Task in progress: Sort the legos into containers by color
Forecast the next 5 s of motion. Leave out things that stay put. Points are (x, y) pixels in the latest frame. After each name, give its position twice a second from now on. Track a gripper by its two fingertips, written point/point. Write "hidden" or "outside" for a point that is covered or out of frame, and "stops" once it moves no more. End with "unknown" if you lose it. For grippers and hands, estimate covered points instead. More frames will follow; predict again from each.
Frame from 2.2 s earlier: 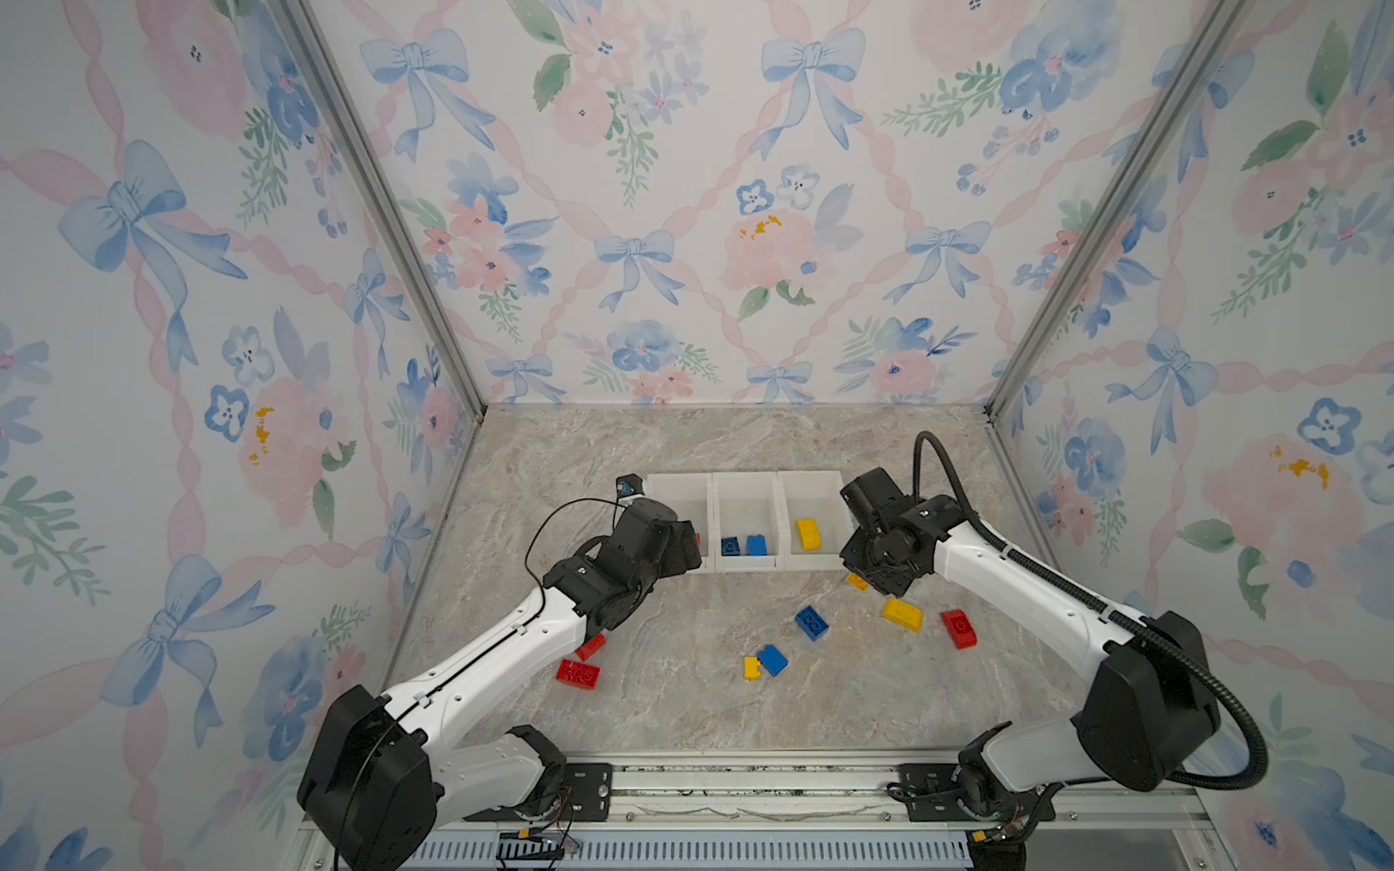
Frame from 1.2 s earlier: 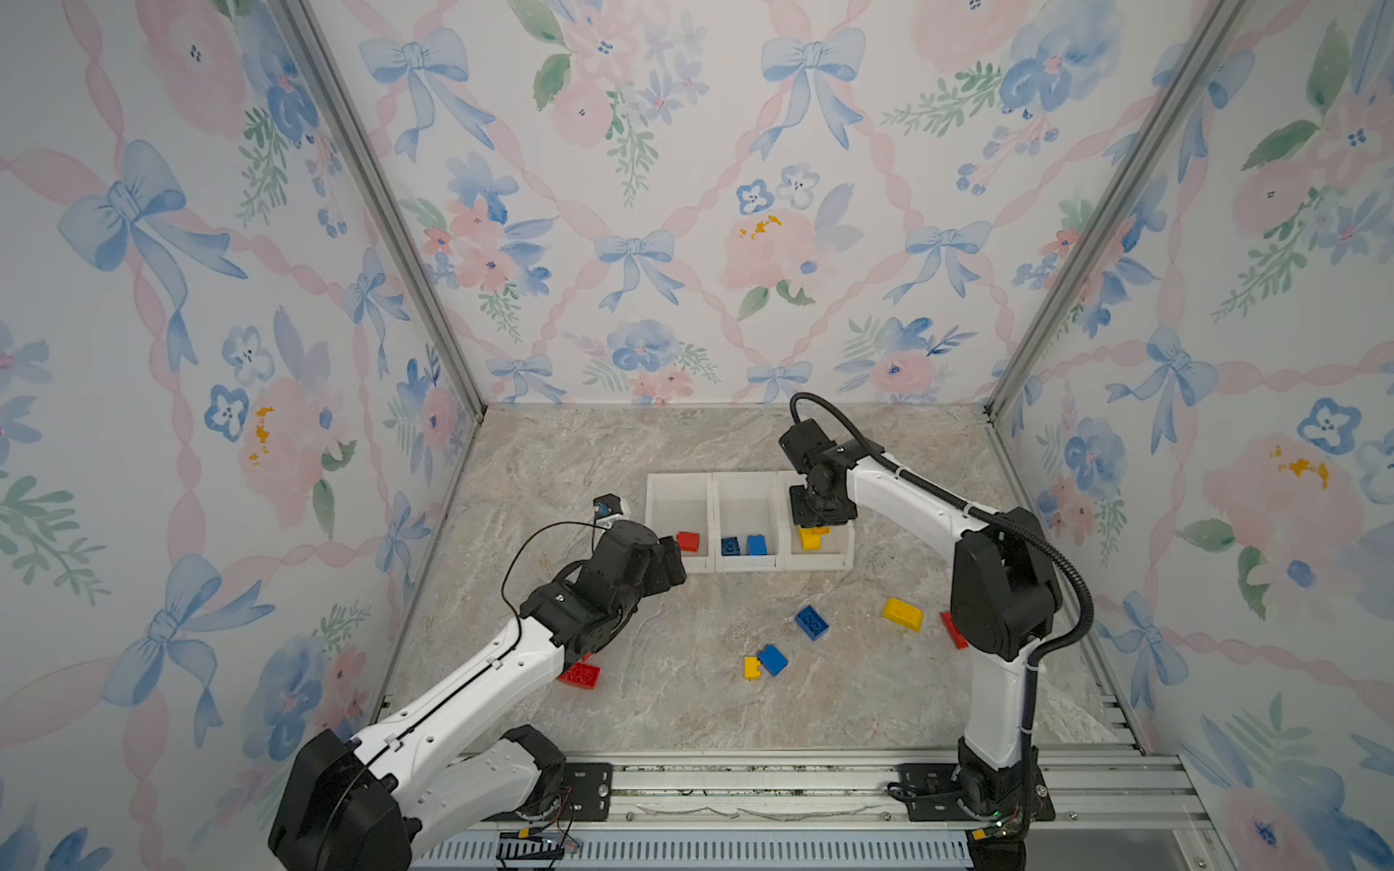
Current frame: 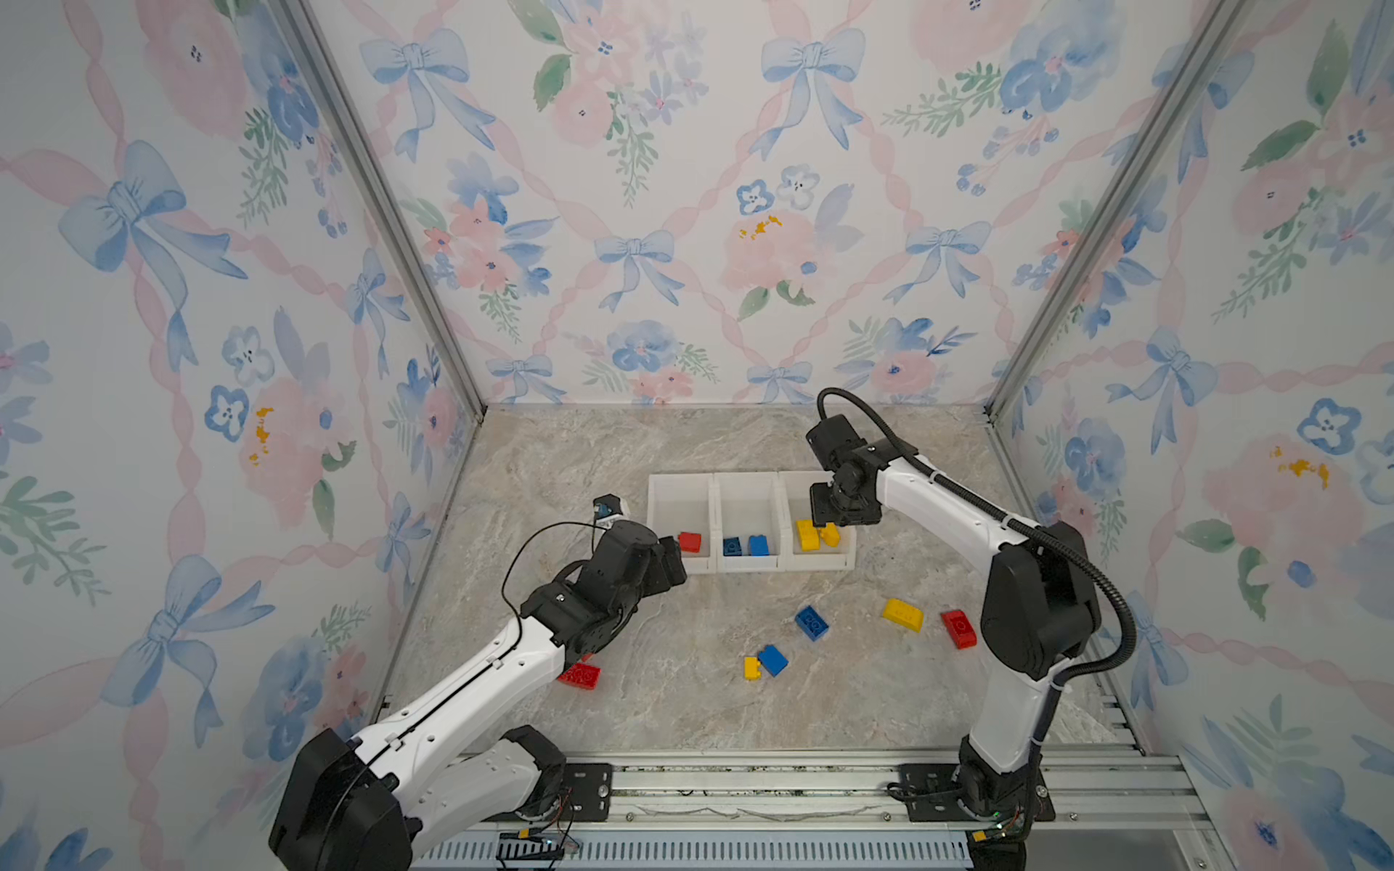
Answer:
red lego brick: (958, 627) (958, 627) (958, 627) (958, 627) (958, 627) (958, 628) (954, 628) (948, 616) (874, 576) (778, 549) (710, 530)
robot's right gripper: (820, 516)/(854, 514) (871, 528)/(915, 537) (929, 571)/(977, 591) (937, 596)/(986, 624) (932, 607)/(979, 635) (932, 620)/(968, 639) (940, 625)/(959, 634) (937, 610)/(956, 618) (868, 567)/(888, 570) (756, 544)/(774, 543) (688, 519)/(705, 517)

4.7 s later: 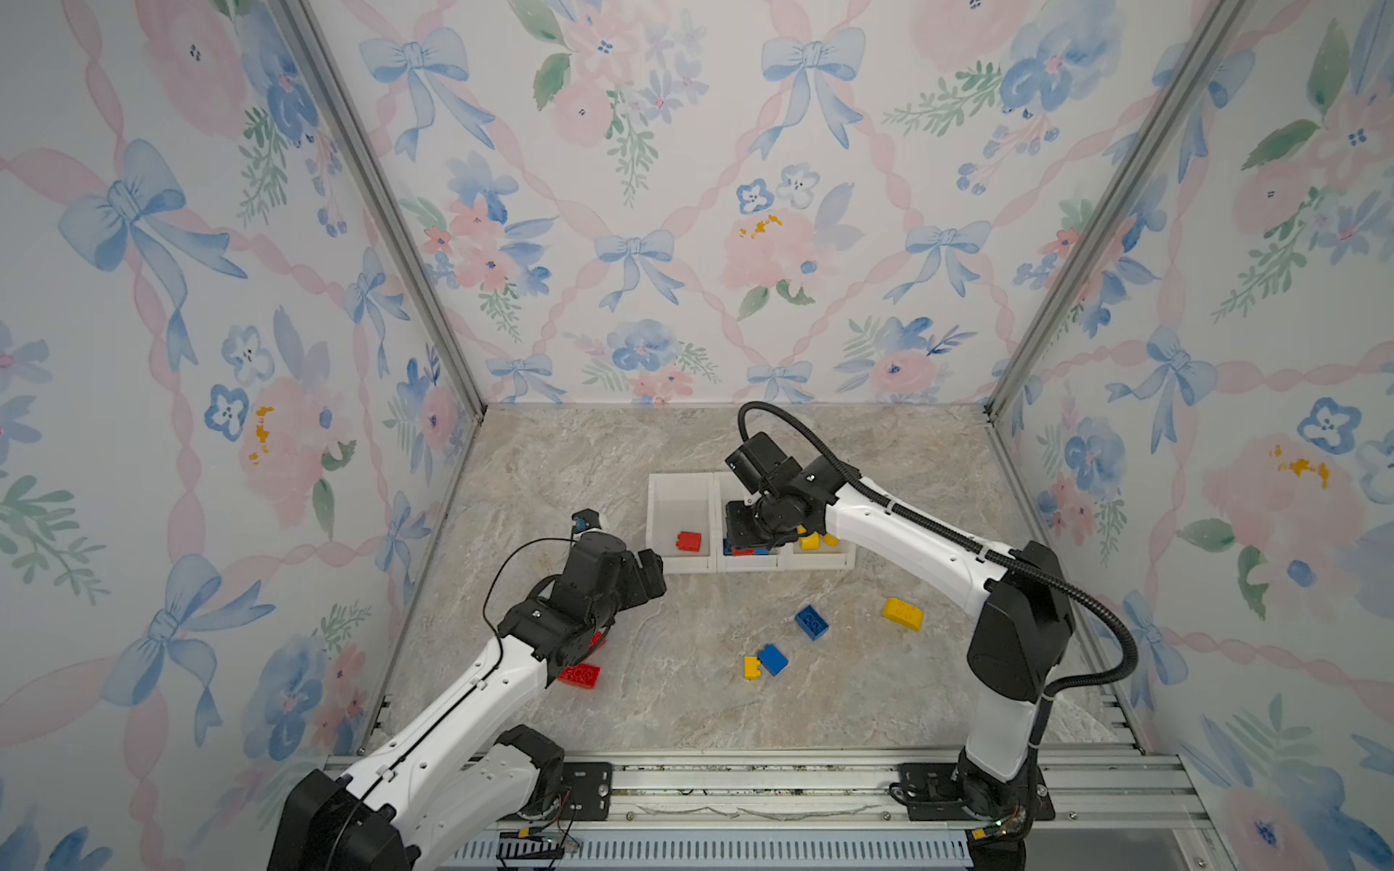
red lego brick: (745, 542) (692, 524) (681, 524) stops
dark blue lego brick: (810, 623) (810, 623) (810, 623) (810, 623) (810, 623) (810, 623) (810, 623) (810, 623) (811, 622) (811, 618) (791, 581)
robot's right gripper: (729, 538)/(746, 536) (676, 514)/(693, 512) (671, 515)/(687, 513) (670, 517)/(695, 513) (682, 518)/(718, 510) (735, 567)/(779, 552) (781, 612)/(823, 593) (796, 627)/(830, 608) (799, 625)/(822, 612) (803, 622)/(818, 614) (777, 582)/(792, 575)

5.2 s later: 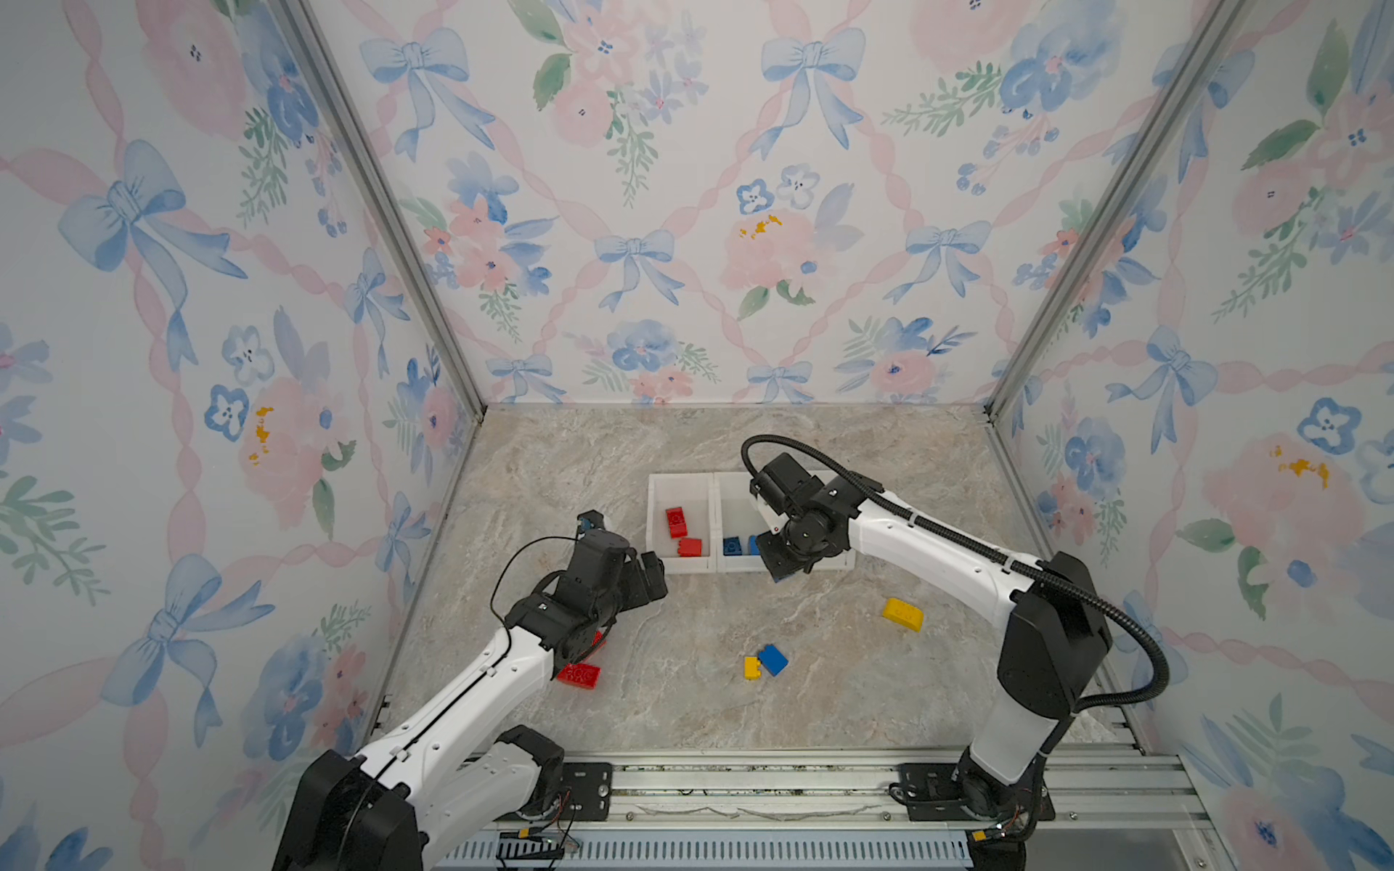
dark blue lego brick: (782, 564) (743, 516) stops
robot's right gripper: (767, 565)/(782, 558) (732, 516)/(747, 511) (729, 498)/(744, 495) (725, 501)/(754, 494) (745, 498)/(777, 493) (814, 531)/(853, 525) (858, 576)/(910, 574) (869, 597)/(921, 597) (867, 606)/(918, 607) (863, 616)/(905, 615) (867, 620)/(894, 618)

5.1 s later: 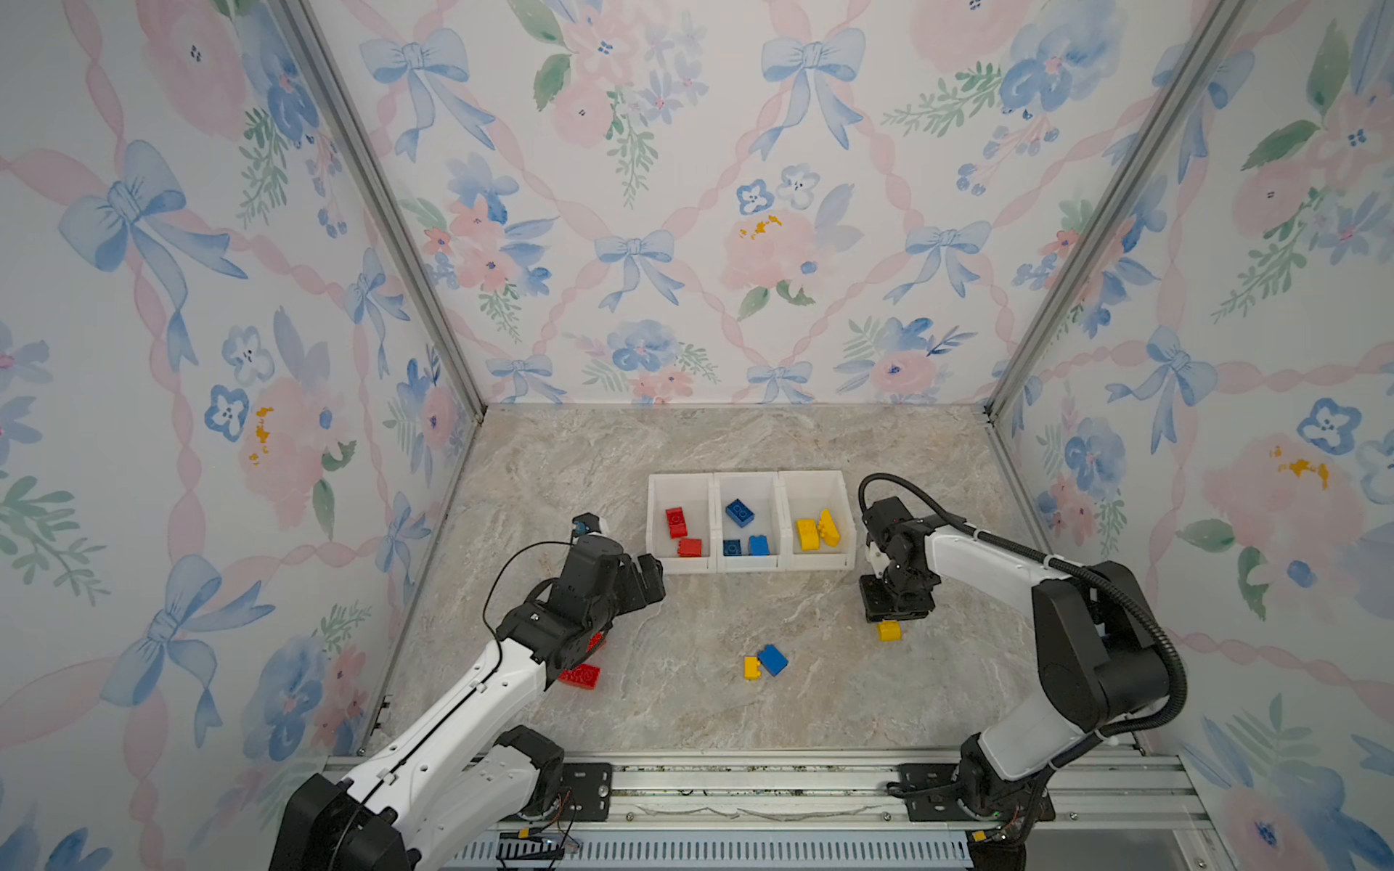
long yellow lego brick: (889, 623) (886, 625) (889, 621) (876, 580) (831, 530) (803, 511) stops
robot's right gripper: (868, 620)/(894, 618) (872, 621)/(893, 619) (876, 618)/(896, 617) (869, 574)/(890, 573) (814, 522)/(833, 520) (790, 505)/(813, 504) (789, 501)/(818, 501) (795, 509)/(830, 507) (791, 582)/(833, 570) (772, 649)/(807, 626) (766, 672)/(794, 648)

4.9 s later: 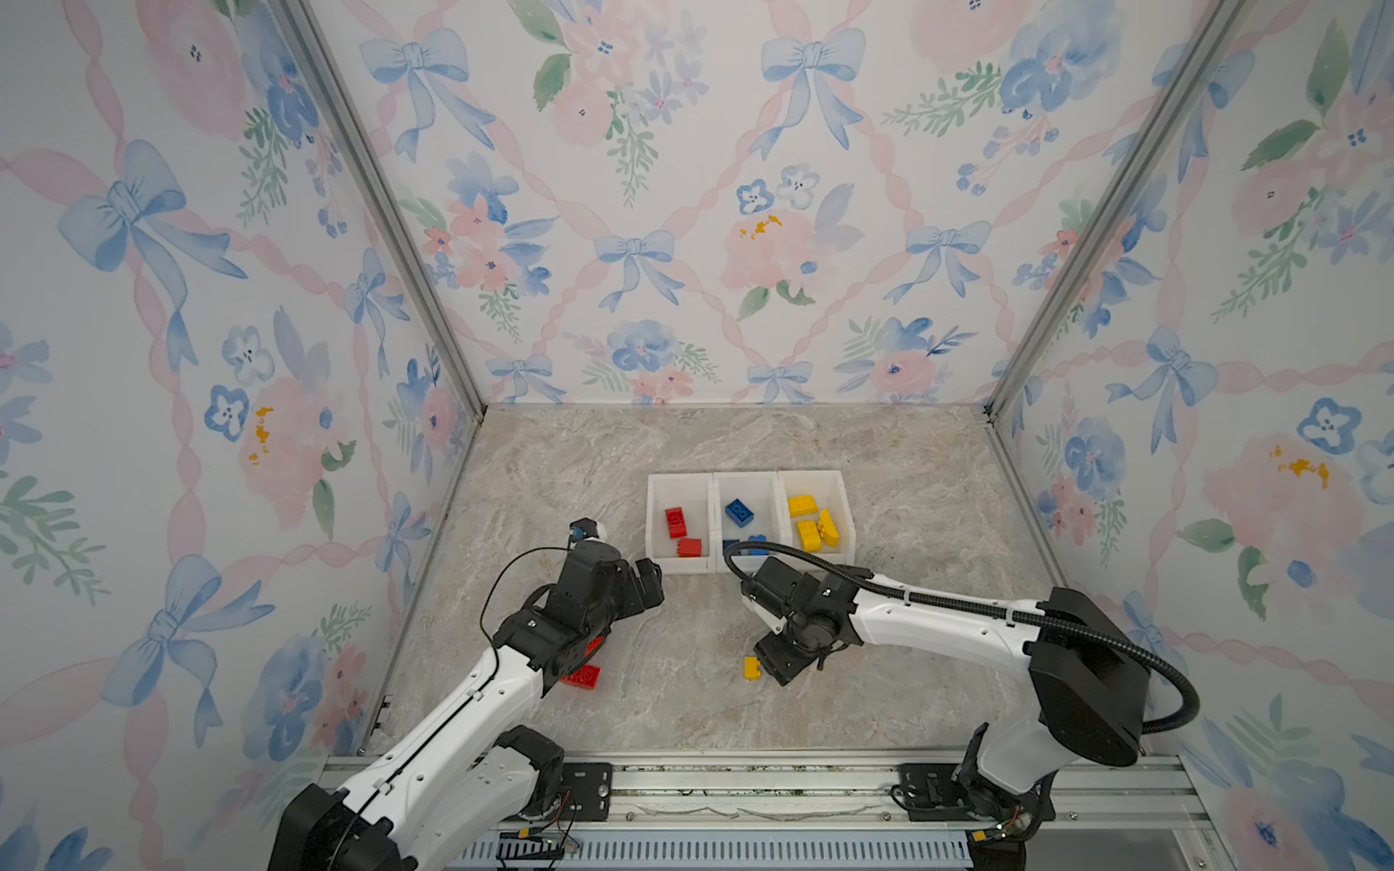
robot's left gripper: (609, 588)/(659, 571) (609, 588)/(659, 571) (609, 588)/(659, 571) (609, 589)/(659, 572) (609, 590)/(659, 572) (609, 590)/(659, 573) (609, 590)/(659, 572) (610, 592)/(658, 574) (592, 613)/(638, 594) (571, 649)/(610, 619) (568, 680)/(599, 642)
robot's right gripper: (766, 670)/(795, 646) (767, 679)/(790, 658) (768, 675)/(786, 658) (771, 673)/(785, 659) (767, 616)/(783, 605) (754, 536)/(770, 529) (750, 515)/(766, 509) (744, 516)/(772, 507) (747, 518)/(780, 506) (757, 532)/(796, 518) (764, 546)/(804, 532)

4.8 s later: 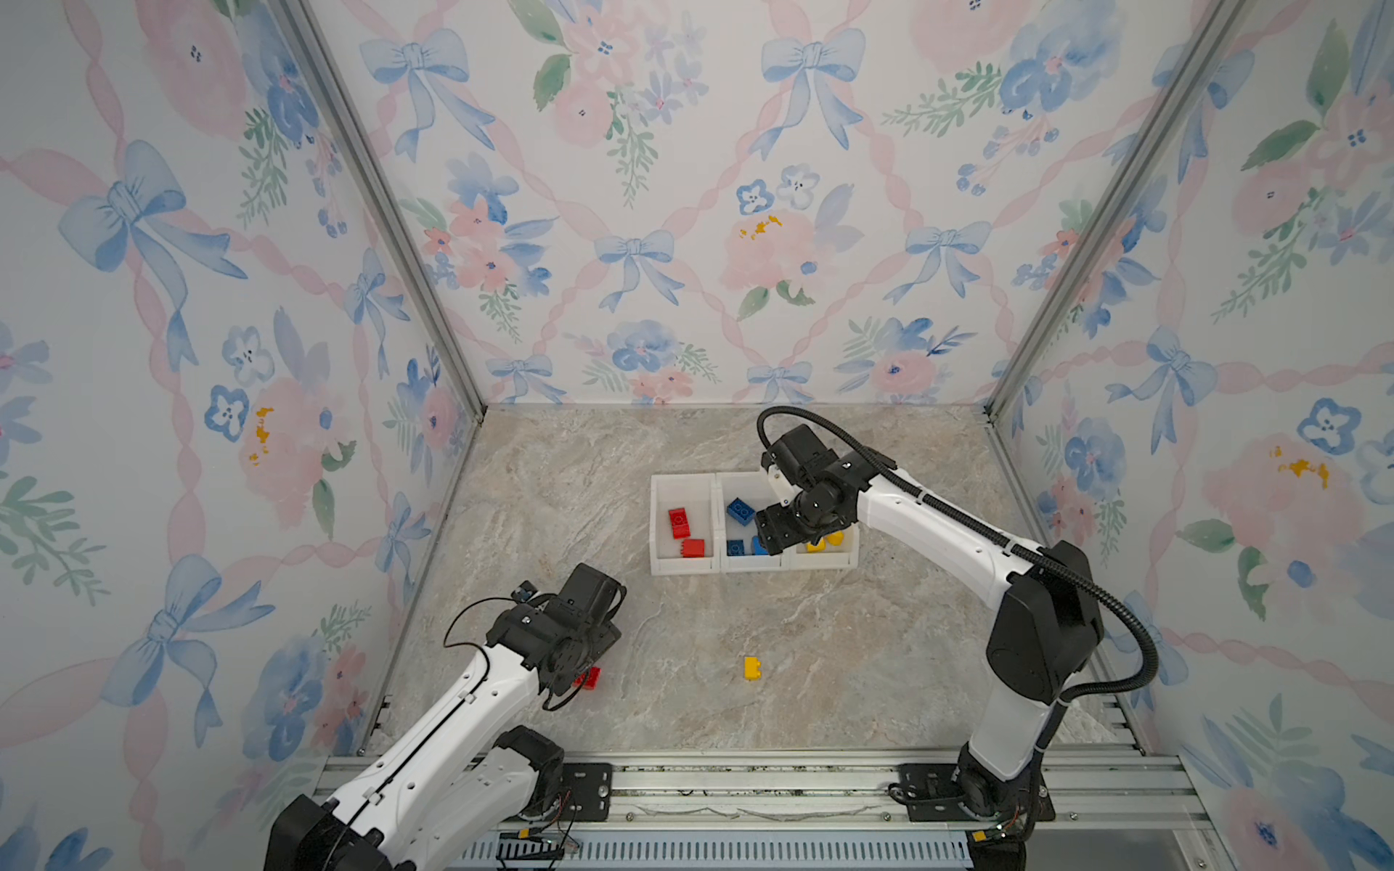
red lego brick: (577, 673) (577, 673) (577, 673) (579, 673) (581, 673) (586, 665) (606, 615) hidden hidden (700, 527) (699, 533)
robot's left gripper: (568, 668)/(602, 633) (560, 694)/(591, 655) (559, 695)/(588, 656) (563, 692)/(588, 658) (570, 685)/(584, 665) (576, 676)/(586, 661) (596, 617)/(608, 603) (647, 533)/(662, 525) (681, 520)/(696, 517) (685, 513)/(709, 510) (681, 515)/(711, 511)
robot's right gripper: (761, 542)/(800, 527) (769, 544)/(811, 530) (774, 542)/(815, 529) (779, 543)/(820, 530) (781, 544)/(823, 531) (786, 548)/(829, 537) (792, 558)/(837, 549) (804, 568)/(849, 561) (819, 575)/(867, 571) stops

